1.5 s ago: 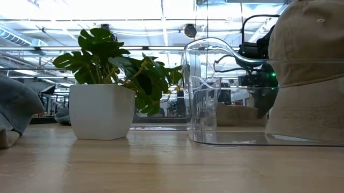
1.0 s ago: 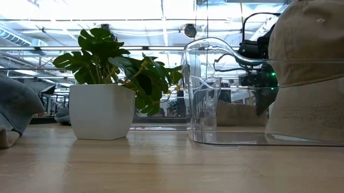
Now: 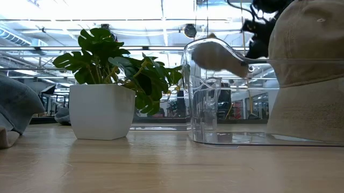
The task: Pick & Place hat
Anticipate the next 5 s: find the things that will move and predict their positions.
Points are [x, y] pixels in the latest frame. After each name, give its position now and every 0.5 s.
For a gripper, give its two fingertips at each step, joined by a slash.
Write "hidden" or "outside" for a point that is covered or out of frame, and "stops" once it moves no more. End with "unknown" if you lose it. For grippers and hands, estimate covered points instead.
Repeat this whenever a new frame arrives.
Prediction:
tan baseball cap: [219, 57] [203, 38] [187, 19] [174, 4] hidden hidden hidden hidden hidden hidden hidden
robot's right gripper: [234, 58]/[234, 58] [209, 26]/[209, 26] [184, 17]/[184, 17] outside outside outside outside outside outside outside outside

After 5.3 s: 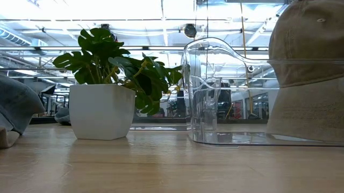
tan baseball cap: hidden hidden hidden hidden hidden hidden hidden hidden hidden [197, 3] [238, 15]

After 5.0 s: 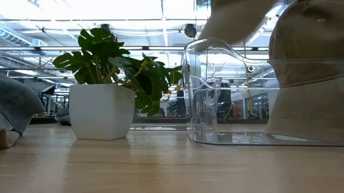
tan baseball cap: [238, 15] [249, 27] [261, 35] [245, 19] [273, 30] [293, 47] [300, 64] stops
robot's right gripper: outside outside outside outside outside outside outside/[268, 4] outside outside outside outside

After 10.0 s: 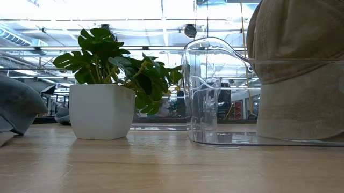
blue-grey baseball cap: [17, 104] [17, 104] [31, 98] [25, 99] stops
tan baseball cap: [4, 138] [4, 138] [21, 124] stops

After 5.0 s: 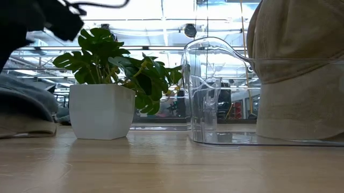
blue-grey baseball cap: [24, 97] [21, 98] [19, 98] [23, 92] [38, 74] [44, 58] [66, 38] [102, 16] [127, 5] [133, 1] hidden
tan baseball cap: [24, 125] [21, 125] [18, 124] [20, 123] [31, 119] [34, 118] stops
green plant in white pot: [111, 86] [107, 86] [104, 87] [102, 87] [117, 86] [127, 85] stops
robot's left gripper: outside outside outside [2, 78]/[2, 79] [22, 49]/[22, 49] [46, 32]/[46, 32] outside outside outside outside outside

